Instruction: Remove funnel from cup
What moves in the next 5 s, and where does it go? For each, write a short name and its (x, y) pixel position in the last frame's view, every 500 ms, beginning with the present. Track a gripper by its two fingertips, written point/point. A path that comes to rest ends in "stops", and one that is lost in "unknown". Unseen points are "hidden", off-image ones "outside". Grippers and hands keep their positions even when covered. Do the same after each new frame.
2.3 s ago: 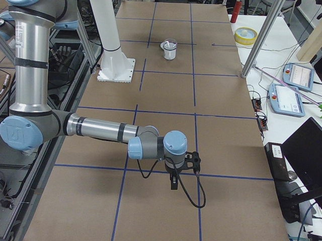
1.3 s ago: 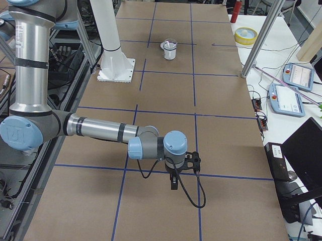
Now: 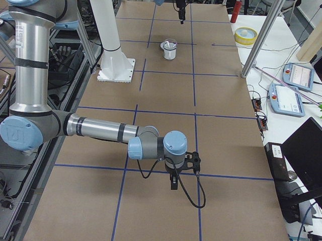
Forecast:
clear glass funnel: (171, 44) (171, 44) (171, 44) (170, 44) (169, 42) (175, 38) (189, 41) (204, 43) (208, 45) (209, 49) (210, 52)
robot's left gripper: (184, 23)/(182, 26) (174, 39)/(174, 44) (171, 48)/(171, 55) (170, 49)/(170, 53) (170, 48)/(170, 48) (177, 33)/(177, 33) (196, 33)/(196, 33) (210, 41)/(210, 41) (213, 48)/(213, 48) (209, 49)/(214, 47) (201, 37)/(205, 36)

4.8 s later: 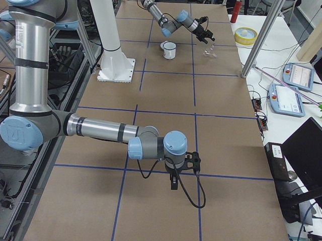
white lid with knob: (166, 45) (166, 45) (166, 45) (166, 45) (166, 45) (166, 45) (166, 45) (166, 45) (166, 45) (169, 38) (172, 34)
robot's left gripper: (206, 43)/(212, 41) (194, 28)/(196, 30) (186, 20)/(185, 25) (177, 30)/(175, 35) (171, 36)/(168, 40) (168, 41)/(165, 45) (168, 43)/(166, 46) (168, 44)/(166, 46) (168, 44)/(166, 46) (169, 40)/(167, 42) (174, 29)/(174, 31)

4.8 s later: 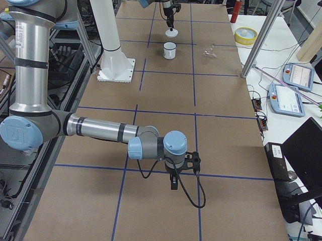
white lid with knob: (172, 33) (172, 36) (173, 40) (171, 43) stops
robot's left gripper: (172, 32)/(171, 34) (176, 30)/(176, 32) (175, 38)/(175, 40) (171, 42)/(171, 44) stops

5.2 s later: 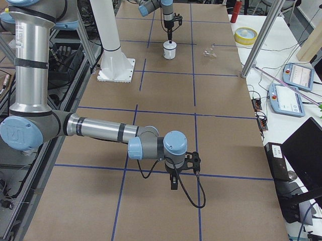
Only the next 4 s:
robot's left gripper: (171, 41)/(170, 45) (179, 30)/(176, 35) (187, 10)/(184, 14) (181, 2)/(178, 6) outside/(175, 2) stops

